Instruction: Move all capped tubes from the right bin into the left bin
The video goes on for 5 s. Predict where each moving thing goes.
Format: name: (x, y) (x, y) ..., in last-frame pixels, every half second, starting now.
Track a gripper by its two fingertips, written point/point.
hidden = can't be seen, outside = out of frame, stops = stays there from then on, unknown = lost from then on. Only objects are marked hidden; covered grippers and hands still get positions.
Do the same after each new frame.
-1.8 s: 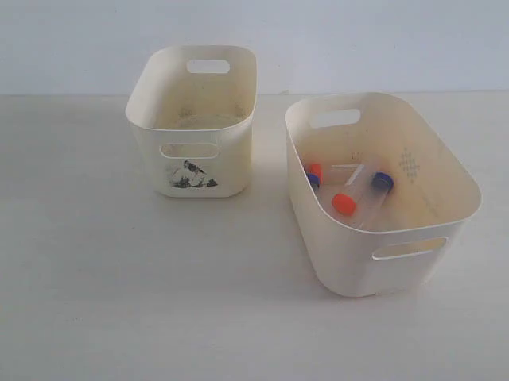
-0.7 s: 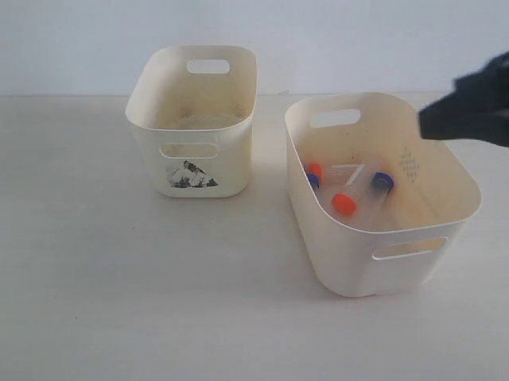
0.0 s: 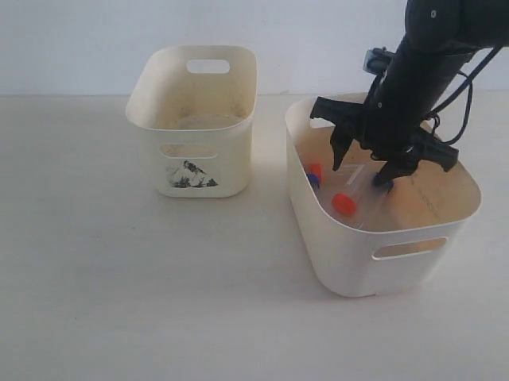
orange-capped clear tube: (355, 187) (355, 187) (355, 187) (355, 187) (318, 150) (240, 146) (189, 143) (181, 143) stops
robot's right gripper: (336, 165)/(377, 181) (322, 183)/(361, 200) (330, 185)/(367, 199) (335, 189)/(357, 197) (334, 87)/(359, 93) (192, 35)/(217, 44) (197, 67)/(234, 73) (354, 144)/(390, 143) (347, 205)/(407, 211) (348, 206)/(405, 212) (351, 229)/(393, 233)

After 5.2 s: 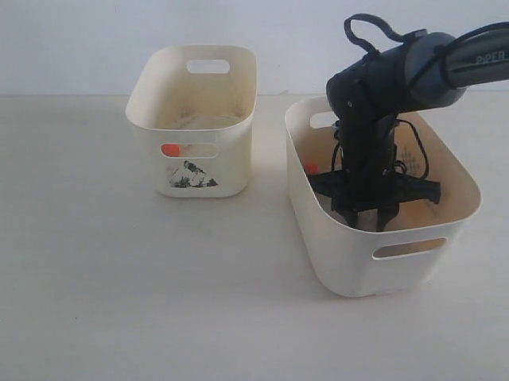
blue-capped clear tube: (368, 205) (350, 52) (222, 52) (195, 146) stops
blue-capped clear tube: hidden (319, 202) (319, 202) (319, 202) (319, 202) (319, 202) (319, 202) hidden hidden (299, 205) hidden
cream bin with checkered mark: (379, 194) (379, 194) (379, 194) (379, 194) (379, 194) (379, 194) (379, 194) (379, 194) (379, 194) (368, 196) (365, 198)
robot's right gripper: (358, 228)/(383, 230) (334, 89)/(361, 92) (199, 50)/(223, 59) (166, 77)/(209, 91) (297, 45)/(297, 45) (339, 152)/(340, 152) (316, 173)/(343, 175) (307, 198)/(336, 201) (299, 194)/(343, 199) (293, 199)/(335, 207) (287, 195)/(328, 205)

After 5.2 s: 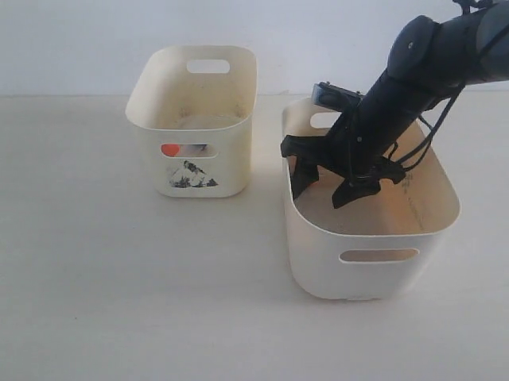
blue-capped clear tube: hidden (299, 205) (299, 205) (299, 205) (299, 205) hidden hidden (307, 215) stops
cream bin with checkered mark: (367, 198) (365, 198) (365, 198) (365, 198) (367, 197) (375, 195) (383, 192) (371, 197) stops
robot's right gripper: (292, 195)/(333, 203) (308, 183)/(335, 184) (335, 179)/(341, 155) (335, 184)/(336, 156) (337, 196)/(335, 164) (337, 190)/(335, 158) (341, 197)/(337, 166) (345, 168)/(345, 166) (342, 180)/(343, 161) (341, 196)/(340, 168) (339, 203)/(337, 163)

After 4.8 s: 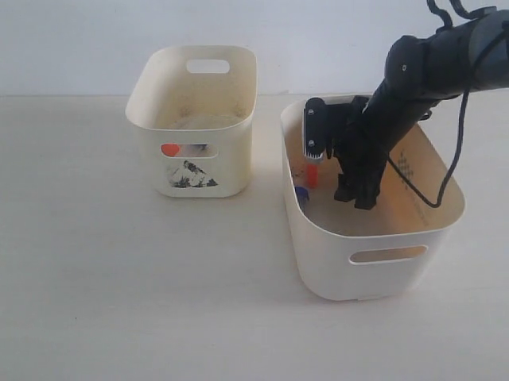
orange-capped clear tube: (335, 177) (339, 179) (334, 181) (338, 179) (332, 89) (286, 56) (198, 110) (191, 129) (191, 145) (191, 152) (191, 152)
cream bin with checkered mark: (369, 197) (380, 196) stops
robot's right gripper: (339, 198)/(338, 157) (338, 206)/(337, 166) (339, 203)/(338, 183) (343, 198)/(343, 179) (348, 106)/(361, 87) (242, 18)/(267, 19) (155, 60)/(201, 60) outside/(216, 0) (338, 115)/(338, 115) (324, 174)/(331, 175) (311, 195)/(340, 203)

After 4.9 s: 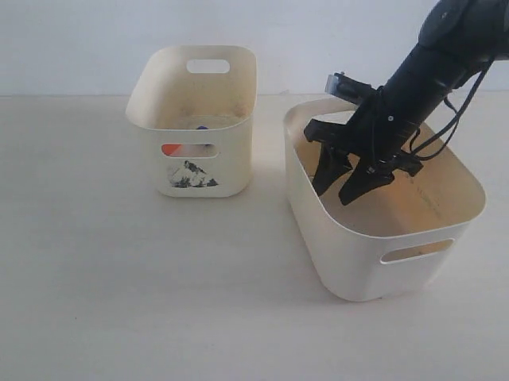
blue-capped clear tube: hidden hidden hidden hidden hidden (302, 231) (316, 219) (323, 190) (337, 156) (319, 49) (227, 58)
cream bin with checkered mark: (380, 196) (380, 196) (378, 197) (368, 198) (359, 199) (359, 202) (366, 194) (370, 195) (378, 194) stops
robot's right gripper: (311, 193)/(341, 200) (308, 207)/(341, 215) (298, 203)/(336, 211) (296, 207)/(335, 212) (287, 225)/(325, 230) (294, 235)/(318, 239) (307, 222)/(329, 224) (297, 192)/(317, 196) (326, 140)/(347, 147) (309, 32)/(330, 44) (219, 32)/(241, 43)

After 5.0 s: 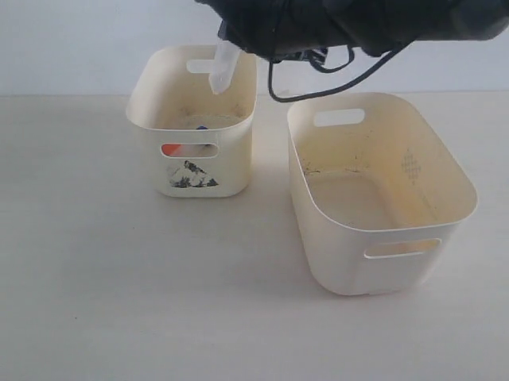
blue-capped clear tube: (227, 58) (214, 90) (216, 129) (216, 129) (220, 129) (224, 131) stops
robot's right gripper: (219, 32)/(241, 43) (207, 54)/(231, 65) (200, 42)/(245, 63) outside (208, 93)/(209, 93) (216, 139)/(217, 138) (227, 122)/(227, 122) (418, 152)/(418, 152) outside outside outside

